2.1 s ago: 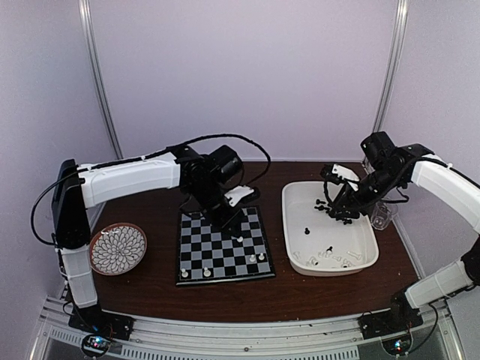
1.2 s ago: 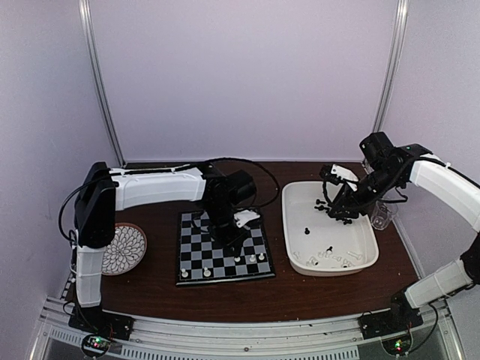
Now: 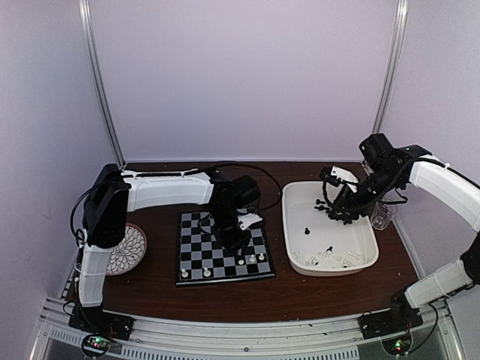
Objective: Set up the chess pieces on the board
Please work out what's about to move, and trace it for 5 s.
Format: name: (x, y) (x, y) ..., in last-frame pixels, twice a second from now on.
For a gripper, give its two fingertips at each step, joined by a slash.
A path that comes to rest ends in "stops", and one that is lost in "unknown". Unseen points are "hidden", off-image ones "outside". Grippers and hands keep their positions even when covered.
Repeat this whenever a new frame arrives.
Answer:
white pawn: (321, 254) (321, 254) (321, 254) (321, 254) (321, 254) (321, 254) (321, 254) (319, 255) (319, 231) (309, 209) (295, 211)
robot's left gripper: (237, 255)/(242, 259) (235, 253)/(240, 257) (236, 254)/(241, 259) (235, 255)/(241, 260) (240, 255)/(247, 260) (237, 207)/(248, 217) (239, 200)/(254, 214) (241, 203)/(256, 215) (248, 205)/(261, 216) (281, 202)/(291, 214) (216, 181)/(232, 191)
robot's right gripper: (330, 217)/(333, 208) (330, 217)/(333, 208) (331, 217)/(333, 207) (331, 217)/(333, 208) (331, 217)/(334, 208) (345, 229)/(348, 223) (330, 252)/(331, 246) (319, 256)/(320, 254) (321, 227)/(321, 226) (313, 202)/(313, 202) (280, 219)/(280, 217)

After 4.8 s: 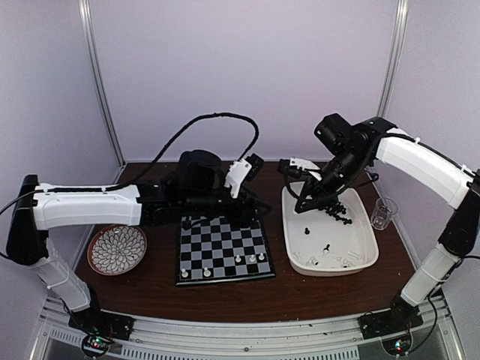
white pawn: (295, 211) hidden hidden hidden hidden hidden (227, 262) stops
robot's left gripper: (257, 196)/(270, 208) (140, 189)/(159, 194) (129, 190)/(148, 195) (131, 194)/(151, 199) (133, 195)/(152, 200) (139, 198)/(159, 204) (169, 190)/(186, 197) (201, 185)/(215, 191) (212, 181)/(226, 187) (208, 180)/(222, 186) (207, 180)/(221, 186)
robot's right gripper: (297, 211)/(297, 209) (236, 240)/(236, 238) (229, 262)/(229, 260) (229, 261)/(229, 257) (230, 261)/(229, 254) (230, 243)/(229, 232) (320, 232)/(321, 226) (334, 244)/(336, 240) (333, 244)/(333, 238) (330, 243)/(325, 234) (332, 251)/(327, 246)

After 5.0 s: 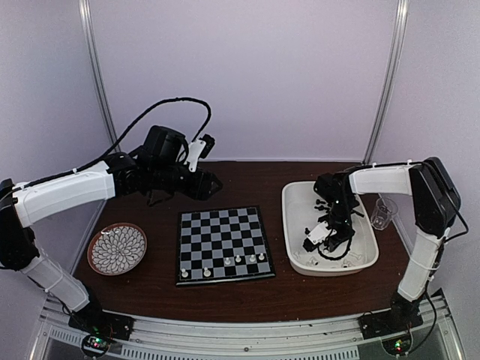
white pawn: (325, 254) (324, 251) (323, 221) (317, 213) (313, 207) (313, 207) (314, 208) (296, 210) (233, 235) (205, 250) (208, 255)
black pawn: (327, 248) hidden hidden hidden hidden hidden hidden (320, 220) (326, 238) hidden hidden
robot's left gripper: (207, 180)/(221, 186) (211, 179)/(225, 185) (260, 196)/(271, 202) (295, 203)/(303, 205) (305, 204)/(311, 204) (310, 205)/(314, 204) (311, 207)/(313, 206) (296, 209)/(297, 209) (232, 232)/(233, 233) (204, 248)/(204, 249) (205, 252)/(206, 253)
robot's right gripper: (332, 251)/(326, 245) (329, 249)/(328, 247) (330, 224)/(330, 222) (321, 214)/(321, 213) (319, 214)/(319, 212) (319, 214)/(319, 212) (319, 214)/(319, 212) (322, 223)/(322, 221) (329, 243)/(330, 240) (329, 237)/(332, 231) (333, 220)/(337, 213)

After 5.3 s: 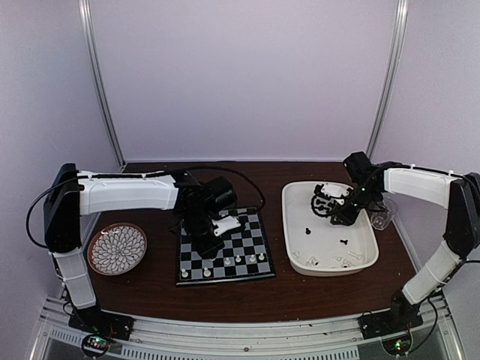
black pawn: (343, 241) (335, 244) (329, 240) (328, 236) (330, 233) hidden hidden (341, 245) (339, 245) (338, 245) (342, 243)
robot's left gripper: (213, 256)/(213, 257) (217, 258)/(218, 259) (219, 260)/(220, 261) (217, 260)/(220, 264) (215, 238)/(222, 248) (227, 215)/(235, 224) (232, 210)/(241, 219) (233, 203)/(241, 211) (246, 202)/(258, 208) (241, 204)/(255, 208) (235, 200)/(249, 205)
robot's right gripper: (332, 223)/(337, 215) (332, 224)/(336, 217) (331, 227)/(335, 220) (331, 228)/(335, 221) (339, 234)/(342, 227) (354, 263)/(353, 253) (334, 266)/(332, 258) (313, 250)/(313, 250) (312, 244)/(312, 236) (303, 263)/(301, 246) (294, 255)/(295, 242)

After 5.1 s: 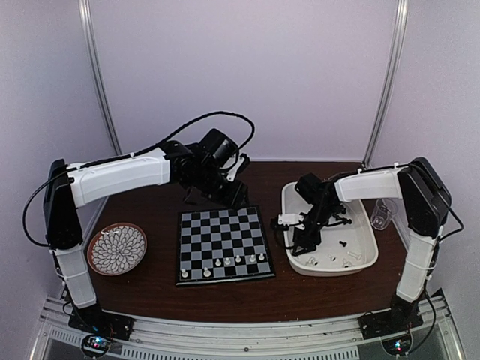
white pawn: (311, 261) (311, 261) (311, 261) (311, 261) (311, 261) (308, 259) (305, 248) (300, 230) (297, 214) (293, 215) (293, 216)
robot's left gripper: (233, 200)/(247, 204) (226, 195)/(240, 200) (219, 189)/(236, 195) (211, 191)/(228, 197) (203, 191)/(220, 197) (202, 195)/(219, 201) (208, 195)/(224, 200) (230, 198)/(244, 203) (273, 211)/(281, 207) (283, 210)/(287, 205) (289, 216)/(292, 212)
robot's right gripper: (295, 254)/(296, 241) (306, 250)/(308, 239) (309, 230)/(317, 208) (324, 246)/(321, 237) (319, 260)/(313, 252) (316, 259)/(310, 252) (312, 250)/(311, 248) (312, 228)/(312, 227) (301, 220)/(300, 218) stops

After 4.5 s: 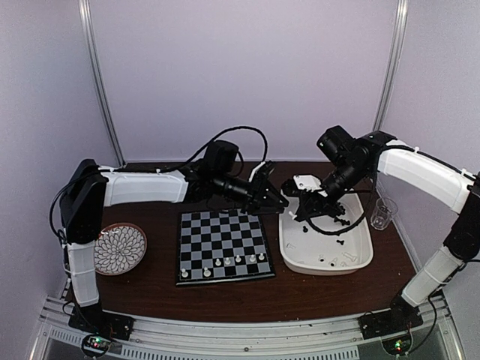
white pawn: (293, 215) (293, 216) (293, 217) (294, 218) (260, 228) (224, 240) hidden hidden hidden hidden hidden
robot's left gripper: (283, 211)/(287, 205) (289, 216)/(292, 212) (290, 218)/(292, 215) (291, 217)/(292, 216) (276, 222)/(277, 222) (222, 235)/(223, 236) (199, 248)/(200, 249) (205, 254)/(206, 255) (208, 260)/(209, 261) (207, 260)/(210, 263) (203, 260)/(209, 265)
robot's right gripper: (298, 220)/(297, 218) (297, 220)/(297, 218) (297, 221)/(296, 219) (297, 221)/(296, 219) (310, 219)/(307, 211) (316, 228)/(316, 220) (322, 229)/(322, 221) stops

